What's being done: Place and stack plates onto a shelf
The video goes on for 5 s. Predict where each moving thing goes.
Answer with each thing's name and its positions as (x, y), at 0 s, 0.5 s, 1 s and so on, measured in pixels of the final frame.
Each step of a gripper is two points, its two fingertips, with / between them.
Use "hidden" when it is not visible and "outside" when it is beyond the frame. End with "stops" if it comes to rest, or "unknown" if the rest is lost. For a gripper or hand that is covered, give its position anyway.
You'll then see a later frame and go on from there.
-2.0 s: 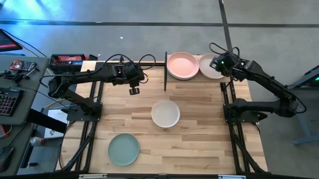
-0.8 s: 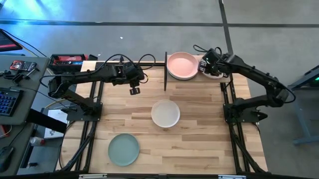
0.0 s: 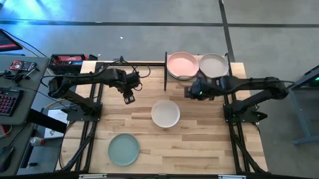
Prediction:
white plate: (165, 113) (165, 113) (165, 113) (166, 115) (167, 119) (170, 112) (174, 97) (187, 83) (211, 71) (220, 64) (220, 62)
robot's left gripper: (129, 90)/(130, 93) (124, 103)/(125, 107) (124, 108)/(125, 112) (126, 110)/(127, 114) (128, 110)/(129, 114) (130, 109)/(131, 113) (133, 104)/(134, 108) (135, 100)/(136, 104) (134, 96)/(135, 99) (137, 91)/(138, 94) (138, 91)/(139, 94)
robot's right gripper: (189, 95)/(191, 95) (177, 115)/(180, 115) (178, 117)/(181, 117) (178, 118)/(180, 118) (178, 118)/(178, 118) (183, 112)/(183, 112) (185, 103)/(185, 103) (202, 70)/(202, 70) (228, 67)/(228, 67) (234, 74)/(234, 74) (229, 73)/(229, 73)

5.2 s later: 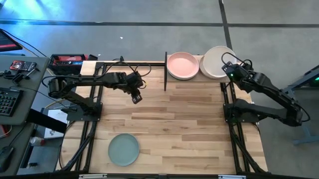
white plate: (220, 62) (216, 62) (215, 63) stops
robot's left gripper: (138, 91)/(140, 94) (139, 90)/(141, 93) (139, 89)/(140, 93) (138, 89)/(140, 93) (133, 94)/(135, 97) (133, 96)/(135, 99) (132, 97)/(134, 101) (130, 109)/(131, 112) (126, 122)/(126, 126) (130, 128)/(129, 132) (130, 130)/(129, 134)
robot's right gripper: (230, 72)/(230, 72) (226, 71)/(226, 71) (225, 71)/(226, 71) (222, 72)/(225, 74) (218, 70)/(221, 72) (212, 73)/(215, 75) (209, 69)/(212, 70) (195, 77)/(197, 78) (183, 96)/(185, 96) (178, 105)/(180, 105) (178, 108)/(180, 108)

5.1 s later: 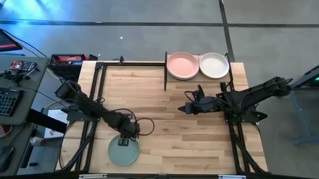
teal plate: (124, 150) (127, 148) (131, 146) (134, 139) (137, 125) (141, 112) (147, 113) (153, 114) (155, 115) (155, 115) (159, 114)
robot's left gripper: (130, 131)/(129, 135) (129, 133)/(128, 136) (128, 134)/(128, 134) (137, 122)/(137, 122) (133, 104)/(133, 104) (135, 98)/(135, 98) (140, 98)/(140, 98) (147, 100)/(147, 100) (150, 99)/(150, 99) (150, 99)/(151, 100) (152, 98)/(153, 100)
robot's right gripper: (178, 109)/(180, 109) (178, 109)/(180, 109) (178, 111)/(180, 110) (174, 99)/(174, 97) (175, 85)/(176, 82) (164, 96)/(168, 93) (162, 104)/(165, 102) (164, 106)/(168, 104) (165, 108)/(168, 107) (168, 108)/(168, 108) (173, 107)/(173, 107)

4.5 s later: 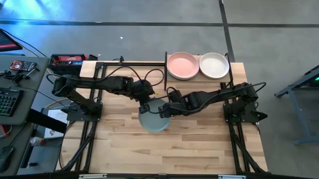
teal plate: (155, 115) (159, 114) (175, 108) (190, 81) (212, 67) (217, 63) (216, 61) (215, 63) stops
robot's left gripper: (150, 99)/(151, 100) (152, 98)/(153, 100) (150, 92)/(150, 95) (147, 85)/(147, 88) (144, 74)/(144, 77) (143, 69)/(144, 72) stops
robot's right gripper: (168, 108)/(168, 108) (173, 107)/(173, 107) (187, 102)/(187, 102) (204, 76)/(204, 76) (226, 68)/(226, 68) (233, 69)/(233, 69) (226, 69)/(226, 69) (224, 69)/(225, 70) (222, 69)/(224, 72) (224, 70)/(226, 73) (210, 61)/(212, 62)

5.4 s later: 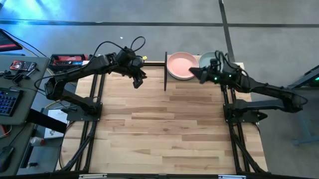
robot's left gripper: (145, 74)/(146, 77) (148, 91)/(148, 94) (132, 100)/(131, 103) (121, 97)/(120, 100) (124, 102)/(124, 105) stops
robot's right gripper: (190, 68)/(191, 67) (180, 90)/(179, 87) (179, 93)/(179, 91) (179, 90)/(179, 88) (179, 91)/(179, 89) (200, 88)/(198, 84) (217, 86)/(216, 82) (210, 94)/(210, 90) (202, 99)/(202, 95) (199, 103)/(199, 100) (199, 103)/(199, 100)

